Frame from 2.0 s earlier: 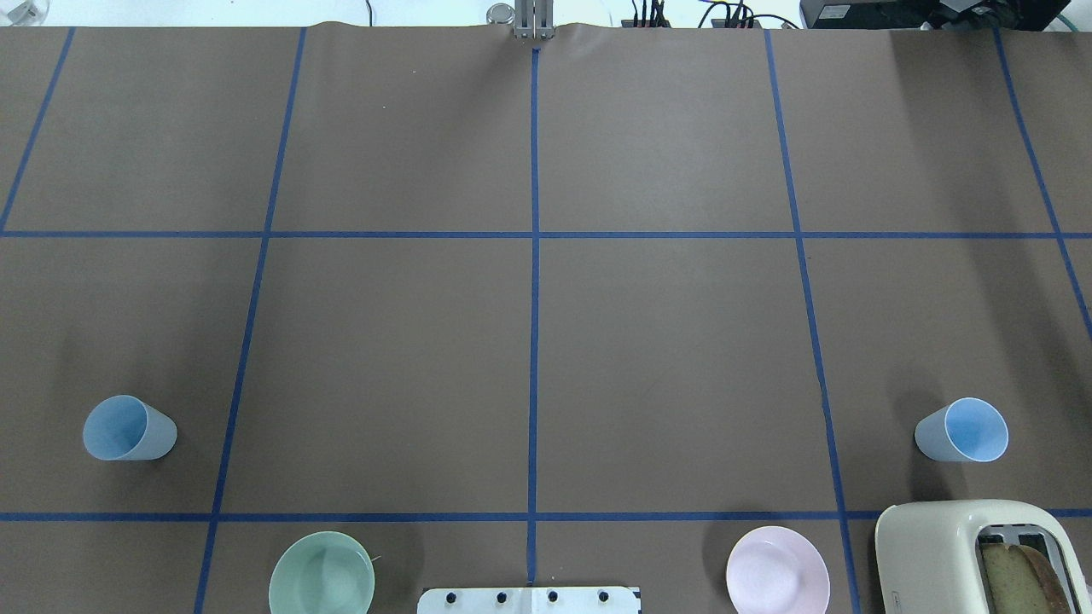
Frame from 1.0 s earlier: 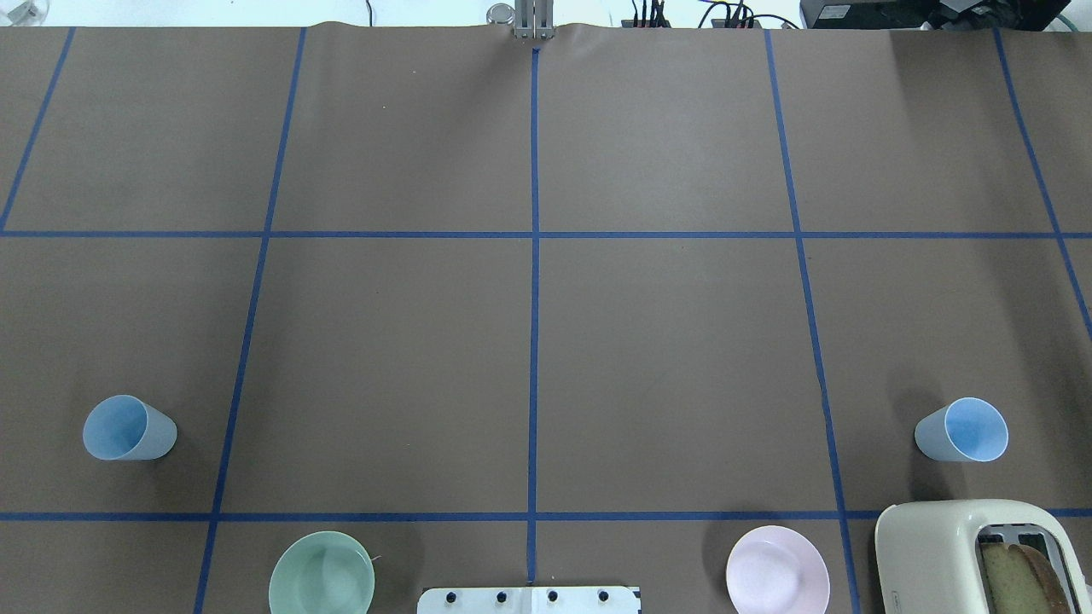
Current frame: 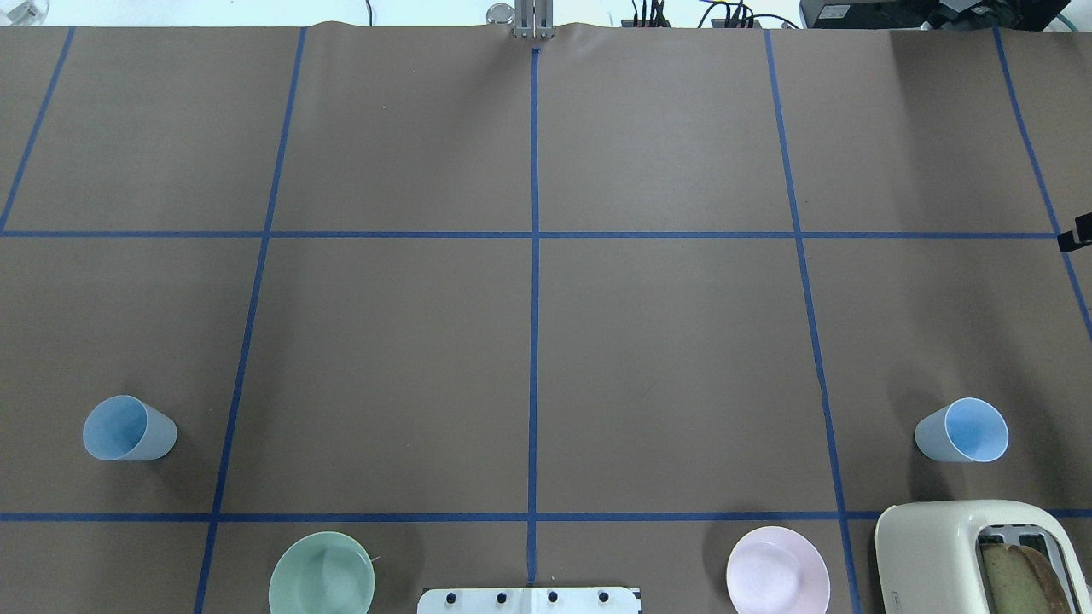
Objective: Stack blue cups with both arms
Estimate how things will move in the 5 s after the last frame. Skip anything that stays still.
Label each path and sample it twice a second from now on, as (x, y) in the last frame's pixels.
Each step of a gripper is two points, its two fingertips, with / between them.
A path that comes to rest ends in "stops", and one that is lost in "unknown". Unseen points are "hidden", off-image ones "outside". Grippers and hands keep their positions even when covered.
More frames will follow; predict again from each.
blue plastic cup: (128, 428) (128, 428) (128, 428) (128, 428) (128, 428) (128, 428) (128, 428) (129, 428) (129, 428) (167, 414) (243, 383)
robot's left gripper: outside outside/(25, 289) (4, 328)/(63, 329) (36, 362)/(97, 365) (46, 381)/(108, 386) (52, 404)/(114, 412) (60, 420)/(121, 430) (67, 423)/(124, 432) (100, 426)/(113, 429) (133, 419)/(134, 419) (224, 384)/(225, 384)
robot's right gripper: (1064, 244)/outside (1036, 278)/outside (1036, 326)/outside (1035, 360)/outside (1027, 369)/outside (1027, 370)/(1090, 366) (1026, 370)/(1090, 367) (1025, 369)/(1090, 366) (1024, 368)/(1089, 365) (1024, 369)/(1088, 366) (1000, 371)/(1063, 369)

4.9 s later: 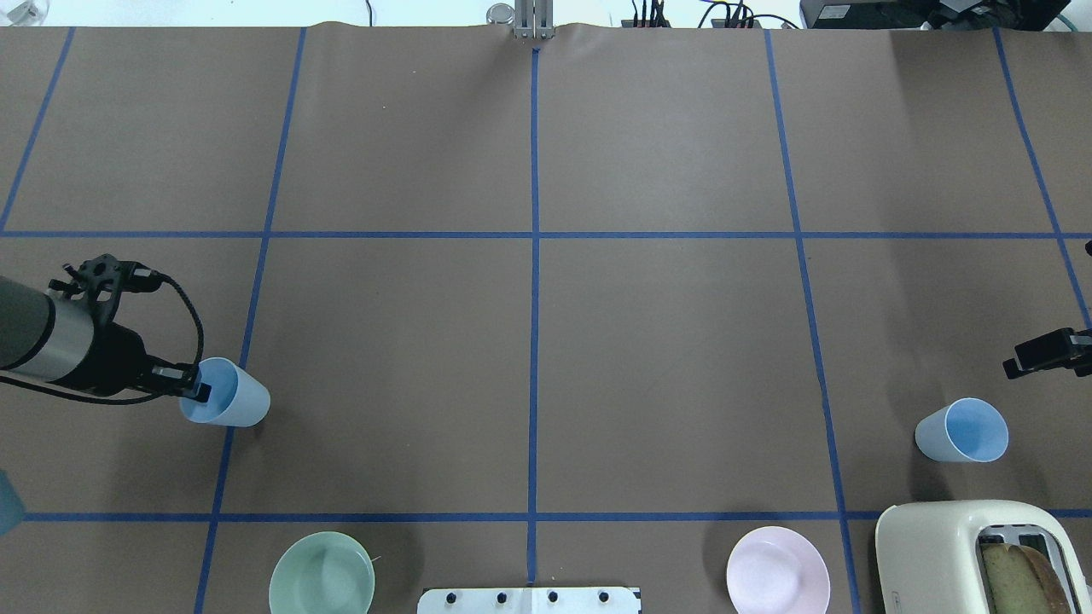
blue plastic cup: (224, 392) (324, 344) (393, 317) (441, 316) (469, 316) (474, 316) (478, 317) (490, 311) (515, 310) (526, 321) (528, 329)
blue plastic cup: (962, 430) (962, 430) (962, 430) (962, 430) (958, 428) (949, 425) (939, 422) (932, 418) (929, 377) (904, 317) (893, 297)
robot's left gripper: (204, 393)/(206, 393) (305, 345)/(307, 345) (369, 324)/(370, 324) (431, 326)/(433, 326) (450, 320)/(452, 320) (455, 323)/(457, 323) (456, 324)/(458, 324) (465, 319)/(467, 319) (489, 316)/(491, 316) (500, 326)/(502, 326) (502, 332)/(504, 332)
robot's right gripper: (1009, 371)/(1073, 368) (969, 379)/(1031, 378) (961, 384)/(1023, 383) (960, 398)/(1022, 396) (971, 415)/(1032, 413) (972, 420)/(1021, 418) (962, 422)/(972, 422) (954, 419)/(955, 419) (952, 377)/(954, 377) (926, 322)/(928, 322) (915, 300)/(917, 300)

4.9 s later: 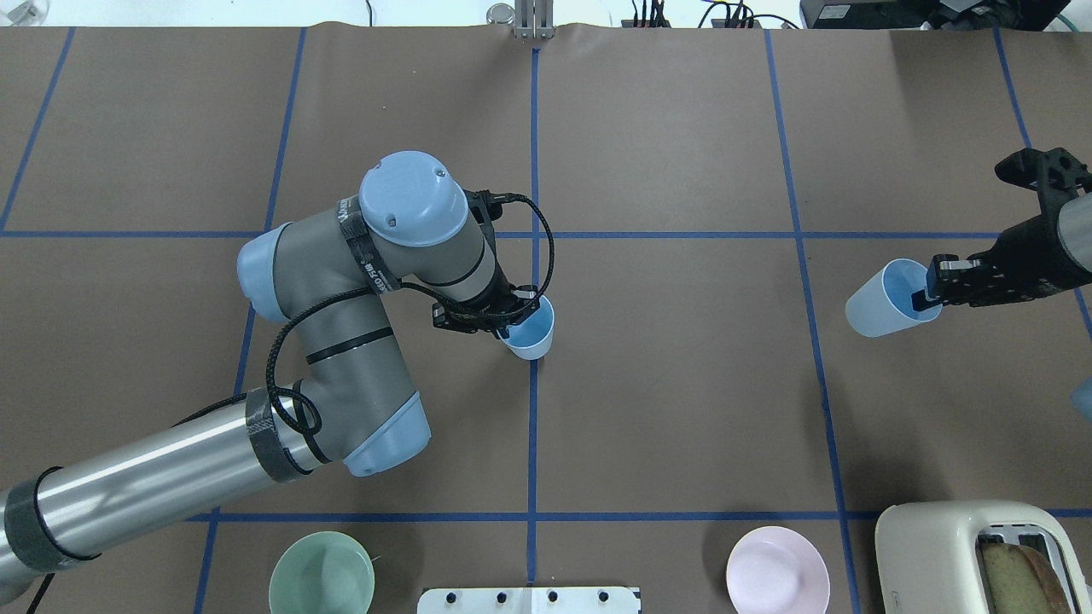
blue plastic cup: (892, 298) (895, 291) (883, 271) (869, 251) (795, 188) (714, 191) (651, 223) (599, 255) (558, 279) (535, 286) (529, 296)
robot's left gripper: (502, 331)/(503, 330) (506, 341)/(508, 340) (507, 342)/(520, 340) (483, 335)/(545, 326) (401, 282)/(470, 272) (234, 147)/(303, 142) (55, 38)/(118, 43) outside/(10, 19) outside stops
robot's right gripper: (916, 302)/(917, 303) (918, 295)/(920, 295) (920, 293)/(922, 293) (908, 275)/(910, 276) (819, 192)/(821, 193) (742, 194)/(744, 195) (675, 234)/(677, 234) (621, 259)/(624, 260) (587, 284)/(590, 284) (562, 292)/(564, 293) (558, 301)/(560, 301)

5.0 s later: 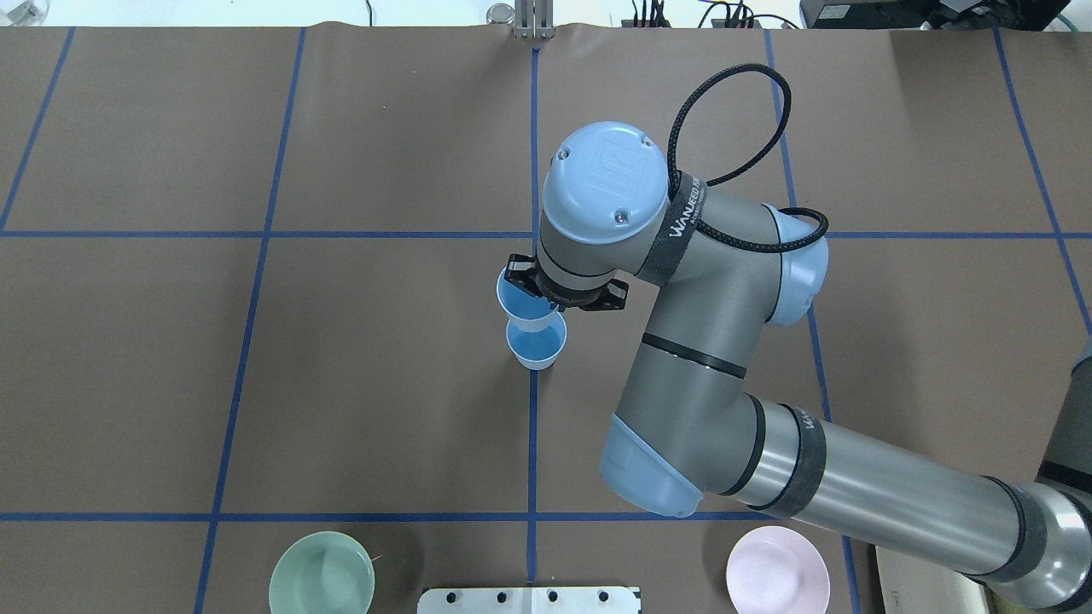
blue plastic cup: (529, 297) (534, 305) (534, 307) (531, 310) (531, 309) (538, 329) stops
robot's right gripper: (558, 302)/(561, 302) (564, 309)/(566, 310) (563, 311)/(565, 312) (560, 315)/(563, 315) (560, 309)/(563, 309) (541, 301)/(585, 311) (572, 237)/(646, 253) (744, 135)/(819, 144) (1006, 111)/(1081, 107) outside outside

